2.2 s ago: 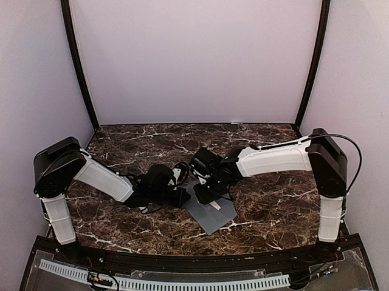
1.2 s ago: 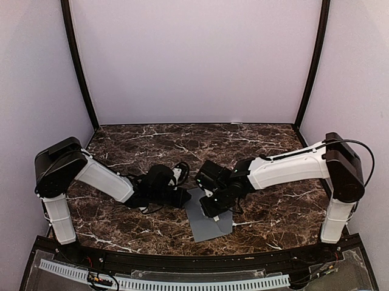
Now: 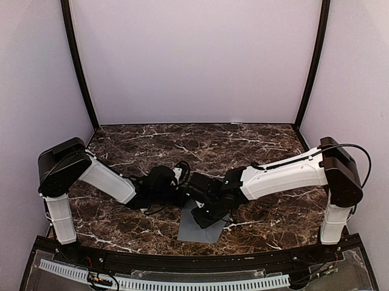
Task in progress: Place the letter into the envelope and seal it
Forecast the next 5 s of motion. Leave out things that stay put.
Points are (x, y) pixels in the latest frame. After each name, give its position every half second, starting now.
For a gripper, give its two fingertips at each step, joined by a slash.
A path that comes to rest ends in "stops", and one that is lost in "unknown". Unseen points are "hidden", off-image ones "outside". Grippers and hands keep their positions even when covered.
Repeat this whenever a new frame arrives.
robot's right gripper: (199, 223)/(204, 220) (200, 223)/(205, 221) (202, 208)/(207, 206) (201, 207)/(206, 205) (198, 221)/(203, 218) (199, 208)/(204, 206) (198, 211)/(203, 209) (198, 219)/(203, 216) (202, 205)/(207, 203) (199, 214)/(204, 212) (200, 220)/(205, 217)

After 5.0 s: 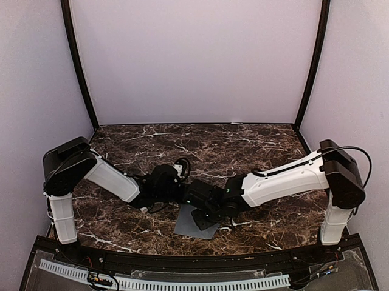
white and green glue stick: hidden hidden hidden (207, 206) (234, 189) (245, 198) (244, 202) (242, 204) hidden hidden hidden
robot's left gripper: (190, 190)/(190, 190) (190, 190)/(191, 190) (190, 190)/(191, 190) (190, 190)/(190, 191) (183, 193)/(185, 194) (179, 193)/(185, 195) (172, 197)/(179, 199) (174, 204)/(180, 206) (178, 205)/(183, 207) stops
robot's right gripper: (200, 219)/(205, 217) (201, 205)/(205, 203) (194, 219)/(199, 217) (204, 210)/(208, 208) (237, 181)/(242, 179) (242, 193)/(247, 192) (238, 198)/(248, 195) (224, 192)/(237, 190) (213, 206)/(225, 207) (215, 208)/(227, 209) (211, 208)/(223, 210)

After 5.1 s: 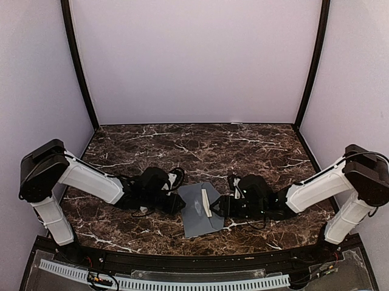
grey envelope: (201, 209) (198, 209) (197, 210) (196, 210) (195, 209) (192, 207) stops
robot's left gripper: (180, 204)/(185, 205) (182, 201)/(186, 203) (183, 200)/(187, 202) (183, 200)/(187, 202) (178, 202)/(183, 204) (170, 190)/(176, 193) (171, 190)/(177, 194) (175, 195)/(180, 198) (188, 205)/(192, 208) (189, 203)/(192, 205) (192, 203)/(194, 204)
robot's right gripper: (210, 207)/(222, 209) (203, 200)/(214, 201) (197, 205)/(206, 205) (200, 209)/(200, 209) (199, 208)/(199, 208) (196, 206)/(196, 206) (196, 206)/(196, 206) (196, 205)/(196, 205) (197, 203)/(197, 203) stops

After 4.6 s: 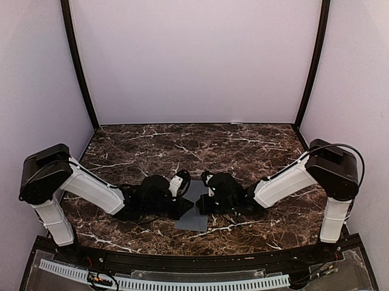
robot's left gripper: (190, 203)/(193, 205) (192, 203)/(194, 204) (196, 203)/(197, 203) (197, 201)/(197, 201) (197, 201)/(198, 201) (198, 202)/(198, 202) (198, 203)/(199, 203) (201, 202)/(201, 203) (203, 205)/(204, 205) (202, 203)/(202, 204) (196, 200)/(197, 200)
robot's right gripper: (198, 203)/(198, 203) (199, 204)/(199, 204) (200, 203)/(200, 203) (200, 207)/(200, 207) (198, 214)/(198, 214) (208, 199)/(208, 199) (206, 198)/(206, 198) (206, 200)/(206, 200) (208, 202)/(208, 202) (208, 203)/(208, 203) (202, 212)/(202, 212)

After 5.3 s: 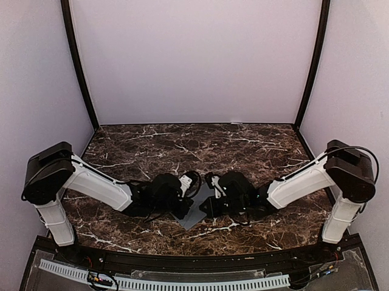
robot's left gripper: (192, 202)/(192, 202) (194, 207)/(195, 208) (199, 209)/(200, 210) (203, 202)/(203, 202) (202, 203)/(203, 203) (199, 205)/(199, 205) (199, 205)/(199, 205) (198, 205)/(199, 205) (196, 205)/(196, 205) (192, 213)/(193, 213) (179, 206)/(179, 207)
robot's right gripper: (201, 207)/(201, 207) (204, 201)/(204, 201) (205, 201)/(205, 201) (205, 201)/(205, 201) (207, 202)/(207, 202) (203, 203)/(203, 203) (206, 199)/(206, 199) (209, 198)/(209, 198) (199, 202)/(199, 202) (199, 202)/(199, 202) (193, 188)/(198, 187)

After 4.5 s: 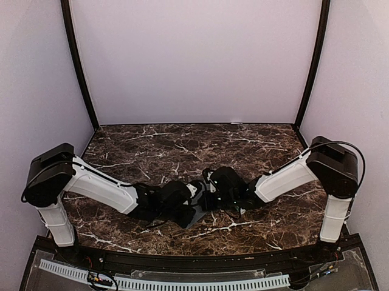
white and green glue stick: (236, 204) (236, 204) (236, 204) (236, 204) (236, 204) (224, 189) (182, 182) (154, 191) (146, 198) stops
robot's left gripper: (192, 213)/(193, 213) (179, 206)/(179, 207) (166, 198)/(174, 202) (166, 197)/(174, 202) (165, 197)/(174, 201) (163, 196)/(171, 200) (156, 194)/(160, 203) (153, 204)/(148, 218) (154, 211)/(150, 220) (154, 210)/(150, 220) (153, 211)/(151, 217)
robot's right gripper: (199, 202)/(199, 202) (193, 188)/(198, 187) (221, 195)/(235, 188) (229, 203)/(240, 196) (235, 205)/(238, 203) (223, 192)/(227, 190) (174, 183)/(177, 180) (147, 193)/(149, 188) (141, 202)/(143, 197) stops

